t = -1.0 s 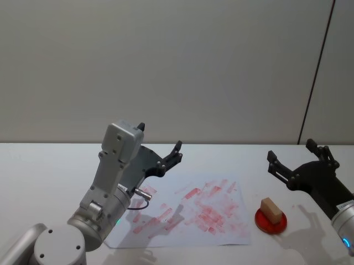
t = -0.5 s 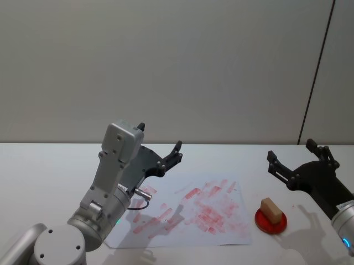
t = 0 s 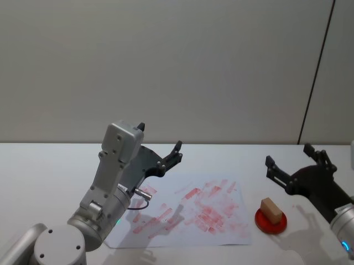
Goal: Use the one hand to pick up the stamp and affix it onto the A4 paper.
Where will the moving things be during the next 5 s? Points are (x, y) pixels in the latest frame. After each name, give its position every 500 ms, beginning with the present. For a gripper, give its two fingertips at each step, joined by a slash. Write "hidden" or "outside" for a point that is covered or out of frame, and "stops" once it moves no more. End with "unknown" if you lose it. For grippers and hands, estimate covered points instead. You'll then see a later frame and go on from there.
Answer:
wooden stamp block: (271, 211) (271, 211) (271, 211) (271, 211) (272, 210) (267, 206) (255, 197) (238, 201) (229, 217) (229, 221) (239, 208)
robot's right gripper: (269, 158)/(305, 146) (265, 184)/(298, 170) (258, 203)/(289, 188) (257, 210)/(285, 197) (264, 210)/(278, 204) (268, 208)/(275, 205) (256, 195)/(263, 191) (234, 201)/(241, 197) (225, 218)/(231, 214) (224, 225)/(230, 220) (224, 226)/(230, 221)

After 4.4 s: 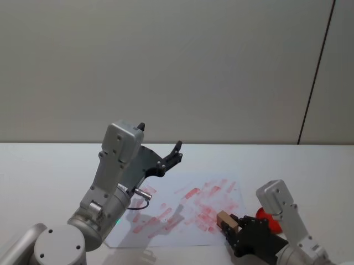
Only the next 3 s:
wooden stamp block: (227, 223) (237, 210) (246, 198) (256, 190) (267, 201) (274, 209) (275, 211)
robot's right gripper: (224, 225)/(230, 220) (224, 226)/(230, 221) (232, 205)/(238, 200) (255, 189)/(262, 185) (268, 202)/(275, 198) (269, 210)/(277, 205) (261, 206)/(283, 194)

